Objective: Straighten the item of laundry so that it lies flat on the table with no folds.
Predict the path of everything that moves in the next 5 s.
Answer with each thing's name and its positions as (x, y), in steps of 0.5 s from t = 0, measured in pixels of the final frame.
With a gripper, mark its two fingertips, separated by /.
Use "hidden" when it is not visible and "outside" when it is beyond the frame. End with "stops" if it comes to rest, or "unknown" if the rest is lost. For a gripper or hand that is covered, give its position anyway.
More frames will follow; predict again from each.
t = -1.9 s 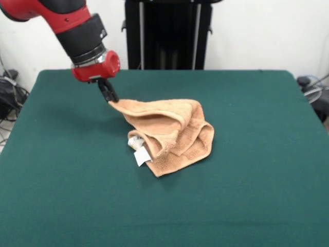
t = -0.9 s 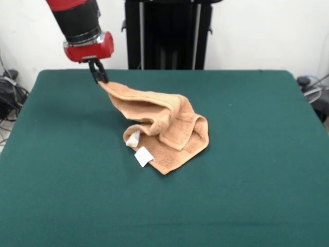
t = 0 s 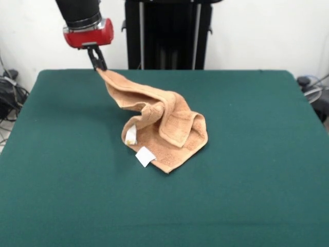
orange towel: (159, 122) (157, 121) (156, 118) (145, 116) (138, 115) (138, 117) (138, 119) (138, 119) (138, 116) (140, 111) (141, 111)
gripper: (103, 71)/(103, 71) (101, 69)/(101, 69) (102, 60)/(102, 60) (98, 54)/(98, 54) (99, 58)/(99, 58) (111, 67)/(111, 67) (120, 77)/(120, 77) (127, 79)/(127, 79) (145, 66)/(145, 66) (164, 45)/(164, 45) (145, 46)/(145, 46)

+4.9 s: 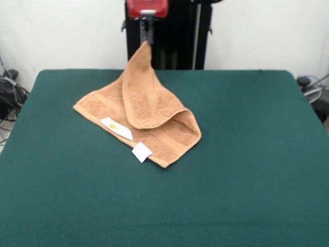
gripper: (162, 41)/(162, 41) (135, 54)/(135, 54) (130, 67)/(130, 67) (136, 77)/(136, 77) (140, 81)/(140, 81) (139, 82)/(139, 82) (137, 81)/(137, 81) (137, 82)/(137, 82) (137, 84)/(137, 84) (138, 84)/(138, 84) (133, 80)/(133, 80)

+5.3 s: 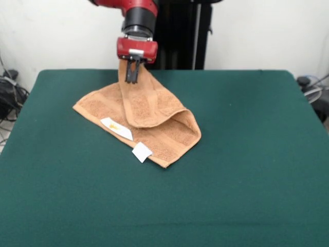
gripper: (134, 82)/(134, 82) (142, 88)/(142, 88) (162, 79)/(148, 77) (164, 75)/(150, 73) (174, 71)/(159, 68) (179, 72)/(165, 69) (175, 79)/(161, 76) (174, 89)/(158, 86) (169, 97)/(153, 94) (165, 108)/(148, 105) (160, 119)/(143, 116)

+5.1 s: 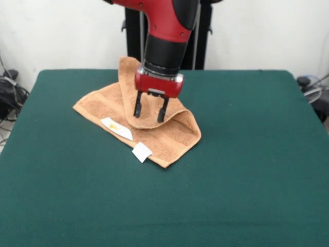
gripper: (159, 121)/(142, 118) (157, 129)/(140, 126) (164, 131)/(147, 128) (167, 131)/(151, 127) (170, 127)/(153, 123) (172, 128)/(155, 124) (164, 127)/(148, 122) (153, 132)/(137, 126) (151, 136)/(135, 129) (145, 136)/(129, 128) (144, 134)/(128, 127)

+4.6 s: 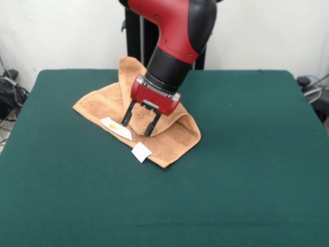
gripper: (144, 135)/(128, 128) (144, 134)/(127, 126) (138, 134)/(121, 126) (129, 137)/(111, 129) (125, 141)/(107, 134) (126, 144)/(109, 137) (126, 145)/(110, 138) (126, 145)/(110, 138) (128, 145)/(111, 138) stops

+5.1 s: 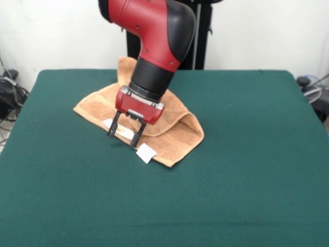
gripper: (131, 146)/(114, 139) (144, 145)/(127, 138) (147, 138)/(130, 131) (147, 137)/(129, 130) (146, 138)/(129, 131) (142, 140)/(126, 133) (142, 140)/(126, 134) (143, 140)/(127, 134) (151, 134)/(135, 127) (162, 119)/(147, 112) (164, 106)/(149, 98)

